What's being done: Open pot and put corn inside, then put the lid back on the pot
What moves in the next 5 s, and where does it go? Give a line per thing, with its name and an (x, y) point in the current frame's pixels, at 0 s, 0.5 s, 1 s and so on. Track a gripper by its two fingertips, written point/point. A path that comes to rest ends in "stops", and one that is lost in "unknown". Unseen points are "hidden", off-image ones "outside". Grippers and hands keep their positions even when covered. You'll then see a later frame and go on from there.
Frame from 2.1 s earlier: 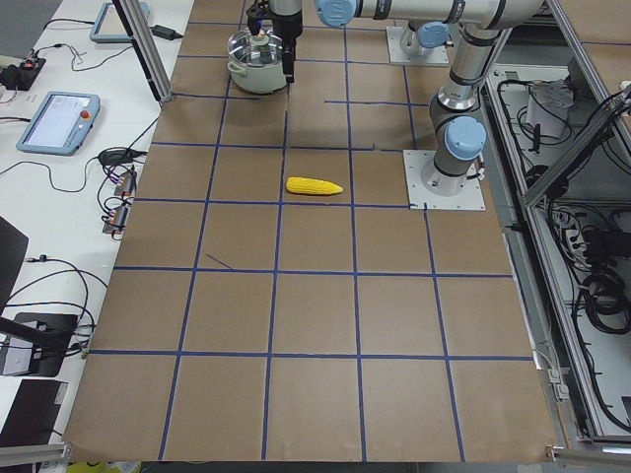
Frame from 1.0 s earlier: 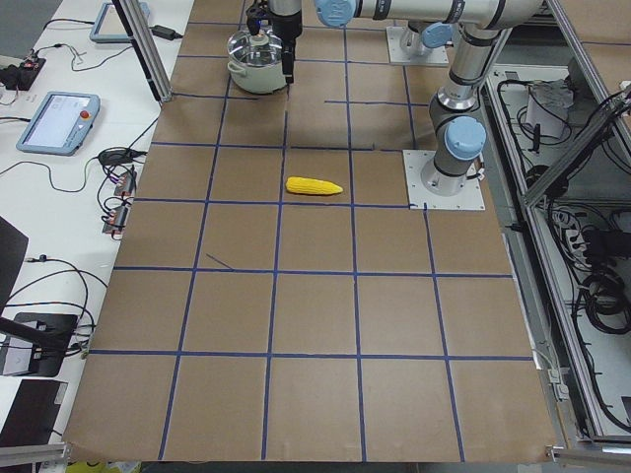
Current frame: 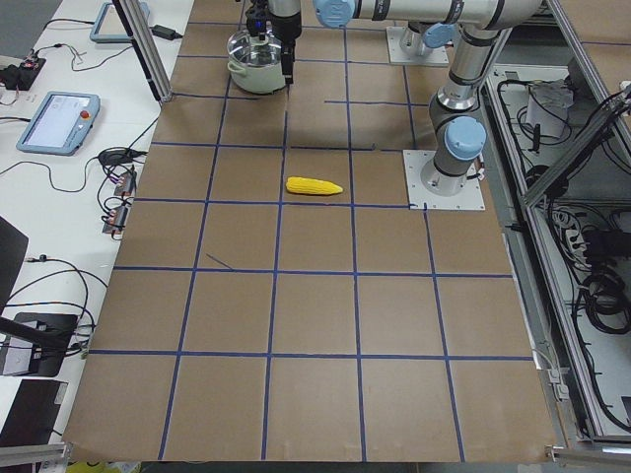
yellow corn cob: (313, 186) (313, 186) (313, 186) (313, 186) (313, 186) (313, 186) (313, 186) (313, 186) (313, 186) (311, 179) (295, 141)
glass pot lid: (257, 45) (257, 45) (257, 45) hidden hidden hidden hidden hidden (303, 9) (300, 8) (293, 2)
robot's left gripper: (290, 84)/(292, 64) (290, 85)/(291, 65) (290, 85)/(291, 65) (289, 85)/(291, 65) (289, 89)/(290, 68) (283, 128)/(286, 106) (288, 169)/(293, 148) (297, 191)/(302, 169) (306, 194)/(310, 175) (306, 190)/(308, 181) (293, 150)/(293, 144)
robot's right gripper: (264, 42)/(263, 28) (263, 44)/(261, 31) (261, 44)/(260, 34) (261, 43)/(260, 35) (263, 32)/(263, 24) (275, 12)/(274, 5) outside (304, 3)/outside (305, 5)/outside (303, 4)/outside outside

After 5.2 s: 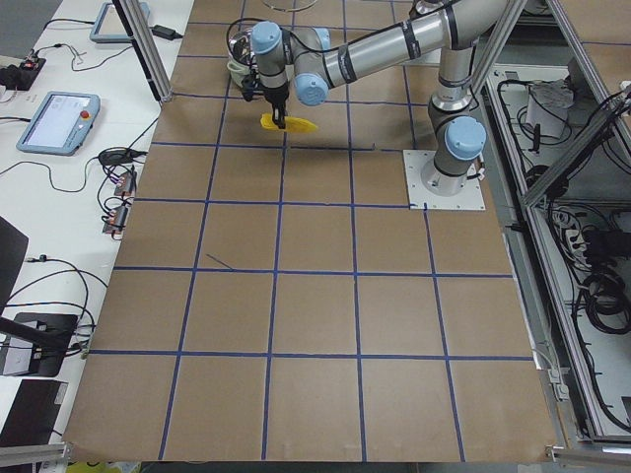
yellow corn cob: (288, 123) (271, 80) (263, 58) (261, 50) (259, 49) (259, 56) stops
glass pot lid: (290, 0) hidden hidden hidden hidden hidden hidden (257, 31) (256, 36) (255, 41) (257, 43)
robot's left gripper: (282, 128)/(283, 122) (263, 82)/(263, 77) (255, 53)/(255, 48) (254, 45)/(254, 40) (254, 54)/(255, 43) (247, 53)/(250, 36) (254, 67)/(258, 47) (285, 84)/(287, 64) (296, 78)/(297, 59) stops
robot's right gripper: outside outside outside outside outside outside (278, 1)/outside (261, 31)/(260, 24) (257, 44)/(255, 36) (259, 39)/(258, 31) (263, 42)/(262, 34)

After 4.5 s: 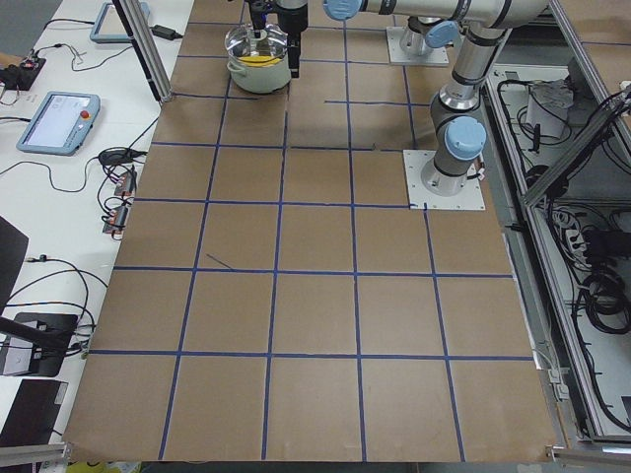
robot's right gripper: (259, 39)/(258, 31) (264, 42)/(263, 34) (264, 44)/(263, 36) (261, 42)/(260, 35) (260, 41)/(259, 34) (257, 42)/(256, 31) (256, 40)/(255, 29) (268, 27)/(266, 12) (293, 12)/outside (308, 6)/outside outside

